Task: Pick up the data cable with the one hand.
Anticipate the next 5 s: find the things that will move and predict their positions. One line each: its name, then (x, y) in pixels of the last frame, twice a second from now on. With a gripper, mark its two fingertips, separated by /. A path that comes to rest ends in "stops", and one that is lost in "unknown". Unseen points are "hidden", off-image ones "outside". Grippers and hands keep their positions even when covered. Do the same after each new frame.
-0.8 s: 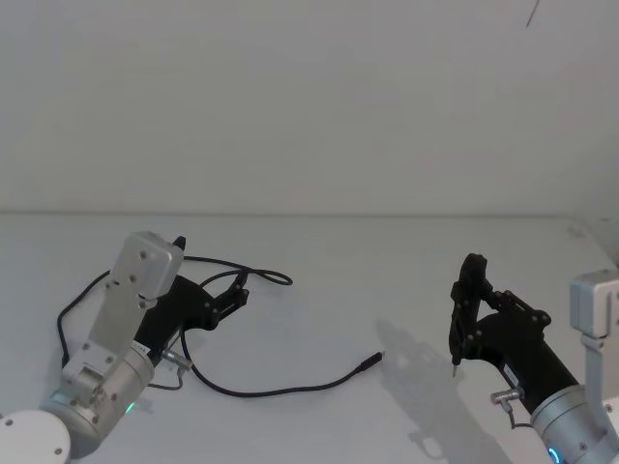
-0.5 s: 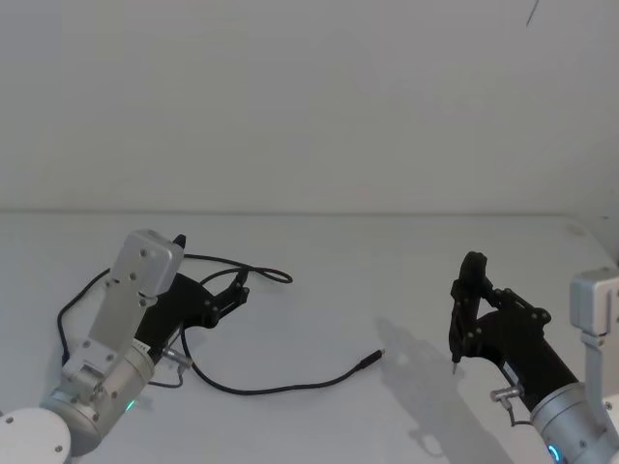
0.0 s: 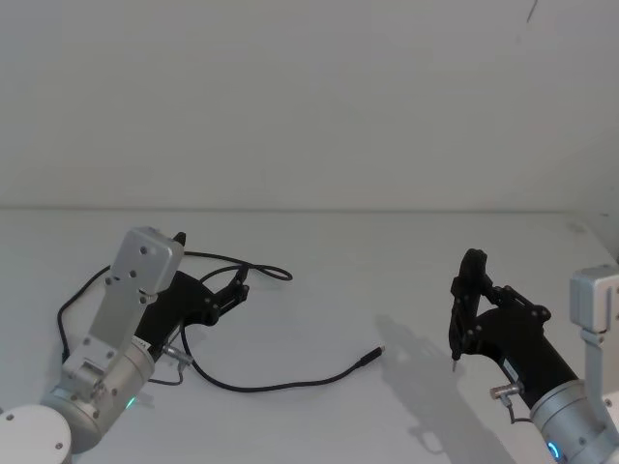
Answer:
robot's left gripper: (186, 236)/(247, 270) (186, 236)/(247, 270) (196, 241)/(255, 278) (225, 265)/(274, 311) (258, 304)/(293, 360) (277, 326)/(304, 384) (276, 330)/(303, 386) (282, 332)/(308, 386) (282, 337)/(308, 389) (281, 340)/(307, 391) (287, 351)/(302, 382)

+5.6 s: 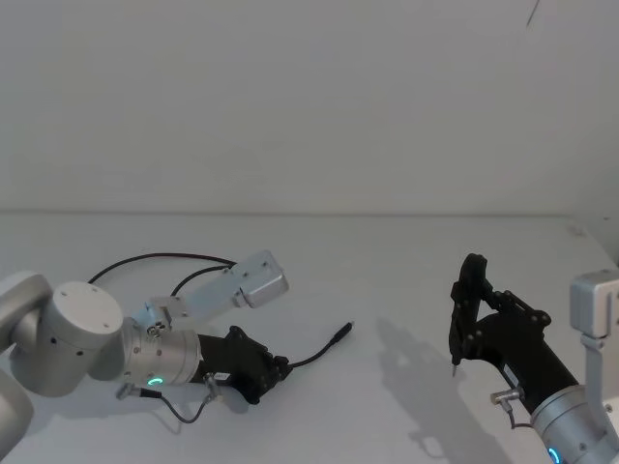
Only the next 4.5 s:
black data cable: (189, 307) (193, 301) (200, 297) (203, 296) stops
black test pen: (466, 305) (478, 274) (482, 241) (473, 225) (458, 213) (442, 215) (427, 221) (419, 227) stops
robot's left gripper: (290, 364)/(292, 368) (298, 358)/(299, 362) (311, 348)/(313, 352) (316, 345)/(317, 349) stops
robot's right gripper: (459, 282)/(478, 278) (472, 259)/(491, 254) (480, 217)/(499, 213) (468, 205)/(487, 201) (457, 186)/(475, 183) (437, 188)/(454, 184) (425, 195)/(441, 191) (415, 201)/(432, 198) (412, 203)/(428, 200) (411, 204)/(428, 200)

